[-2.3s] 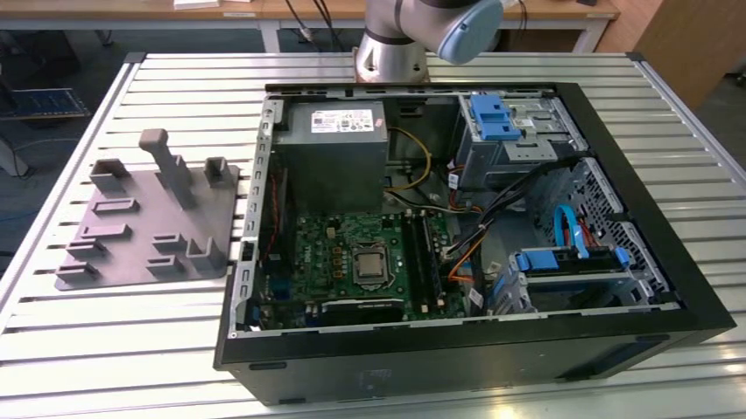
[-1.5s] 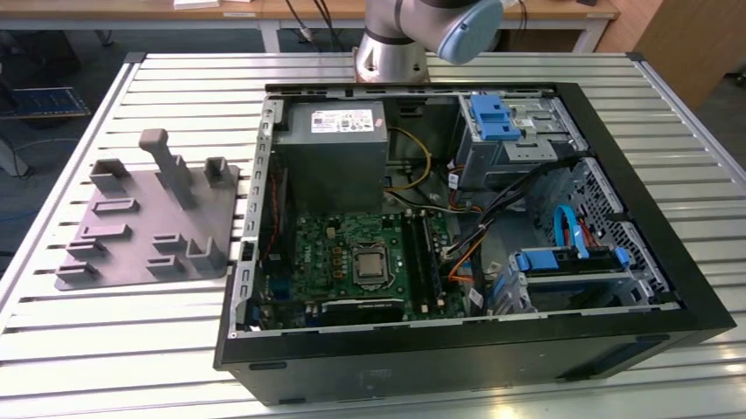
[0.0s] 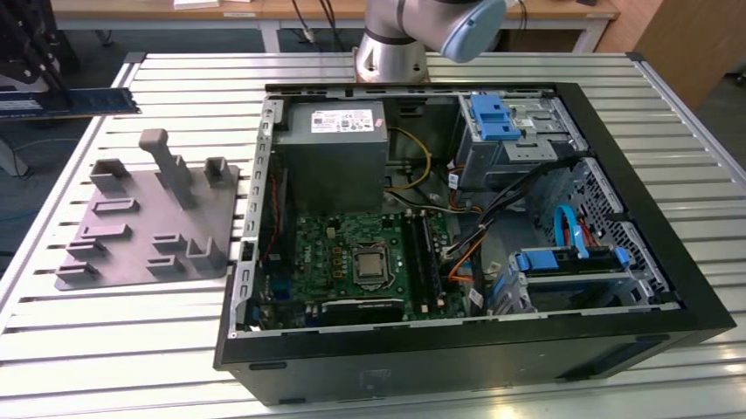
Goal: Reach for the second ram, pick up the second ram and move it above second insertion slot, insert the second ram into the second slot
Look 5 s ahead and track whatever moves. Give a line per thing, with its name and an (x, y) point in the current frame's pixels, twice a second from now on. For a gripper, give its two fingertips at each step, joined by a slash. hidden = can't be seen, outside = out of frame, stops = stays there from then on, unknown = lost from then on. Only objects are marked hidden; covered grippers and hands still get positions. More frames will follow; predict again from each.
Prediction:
blue RAM stick: (55, 104) (71, 103) (87, 102) (105, 102) (123, 102) (140, 101) (155, 101) (170, 101) (186, 101) (204, 101) (222, 100)
gripper: (68, 109)/(66, 112) (84, 109)/(82, 112) (99, 109)/(98, 112) (117, 108)/(116, 111) (134, 108)/(133, 111) (149, 108)/(148, 111) (164, 107)/(163, 110) (179, 107)/(179, 110) (195, 107)/(195, 109) (213, 106)/(212, 109) (231, 106)/(230, 109)

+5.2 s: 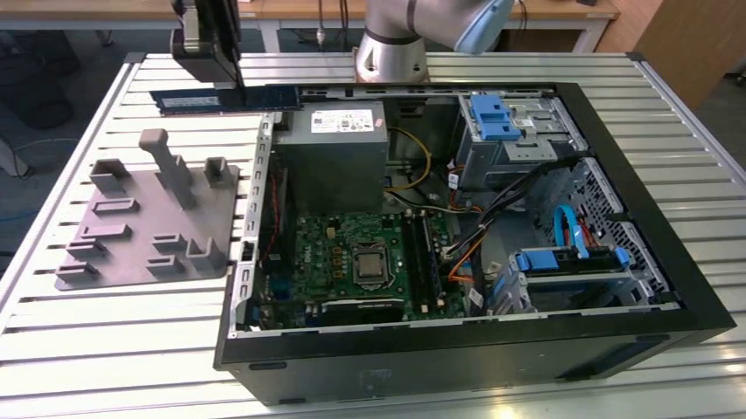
blue RAM stick: (228, 100) (244, 100) (260, 100) (275, 99) (291, 99) (306, 98) (321, 98) (336, 98) (351, 98) (366, 98) (380, 98)
gripper: (238, 106)/(237, 109) (254, 106)/(253, 108) (268, 105)/(268, 108) (283, 105)/(283, 108) (298, 105)/(298, 107) (313, 104)/(314, 107) (328, 104)/(328, 107) (342, 104)/(343, 106) (358, 104)/(358, 106) (373, 103)/(373, 106) (386, 103)/(387, 106)

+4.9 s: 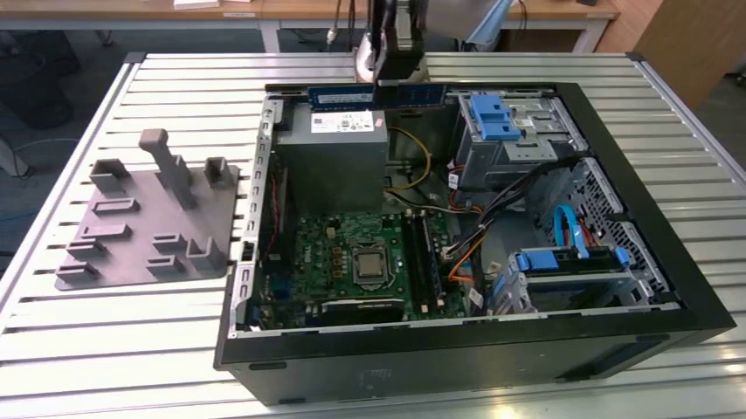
blue RAM stick: (378, 98) (391, 97) (406, 97) (422, 97) (435, 97) (448, 97) (460, 97) (471, 97) (483, 96) (495, 95) (505, 95)
gripper: (384, 103)/(384, 106) (397, 103)/(397, 105) (411, 103)/(412, 105) (425, 102)/(425, 105) (438, 102)/(439, 105) (451, 102)/(452, 104) (464, 102)/(465, 104) (476, 101)/(477, 104) (487, 101)/(488, 104) (499, 101)/(500, 104) (511, 101)/(512, 103)

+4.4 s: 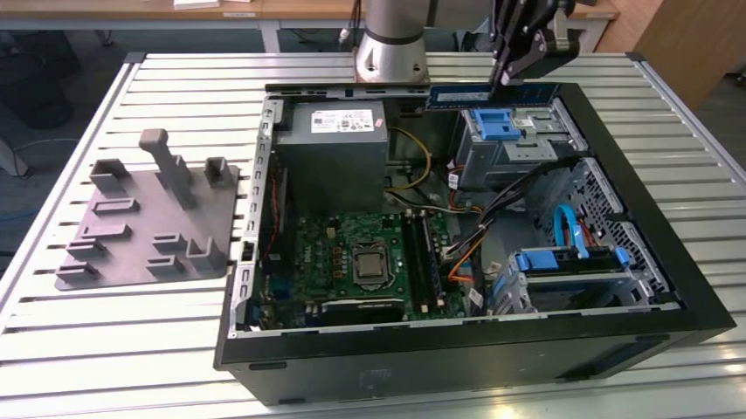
blue RAM stick: (493, 95) (503, 95) (513, 95) (511, 95) (506, 94) (501, 97) (498, 101) (497, 102) (491, 108) (482, 120) (470, 132)
gripper: (496, 101)/(497, 104) (508, 101)/(509, 103) (517, 101)/(518, 103) (516, 101)/(517, 103) (507, 99)/(508, 102) (501, 102)/(502, 105) (500, 108)/(500, 110) (499, 108)/(500, 110) (493, 112)/(494, 115) (484, 125)/(485, 128) (473, 137)/(473, 139)

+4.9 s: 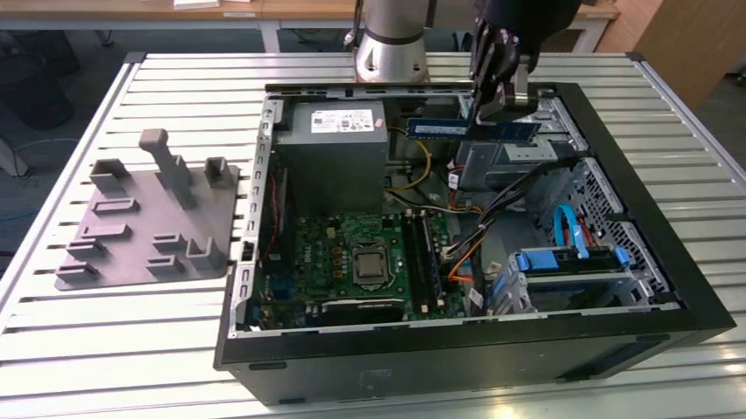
blue RAM stick: (472, 130) (464, 138) (459, 144) (457, 150) (454, 156) (452, 160) (450, 164) (447, 167) (445, 170) (443, 173) (442, 175)
gripper: (475, 135)/(475, 138) (464, 143)/(465, 146) (461, 150)/(461, 152) (459, 155)/(459, 158) (457, 160)/(457, 163) (455, 165)/(456, 167) (454, 168)/(454, 171) (452, 172)/(452, 174) (449, 174)/(449, 177) stops

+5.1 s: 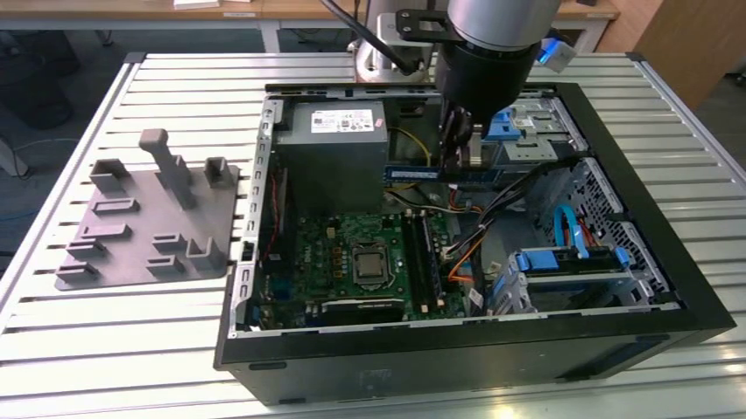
blue RAM stick: (442, 176) (440, 177) (438, 179) (434, 183) (430, 186) (426, 190) (422, 193) (420, 199) (414, 206) (410, 211) (407, 214)
gripper: (445, 179)/(445, 182) (444, 181)/(444, 183) (443, 183)/(443, 185) (442, 185)/(443, 187) (439, 189)/(439, 192) (432, 193)/(432, 195) (429, 196)/(429, 199) (426, 202)/(426, 204) (422, 208)/(422, 211) (414, 215)/(415, 218) (413, 217)/(413, 220)

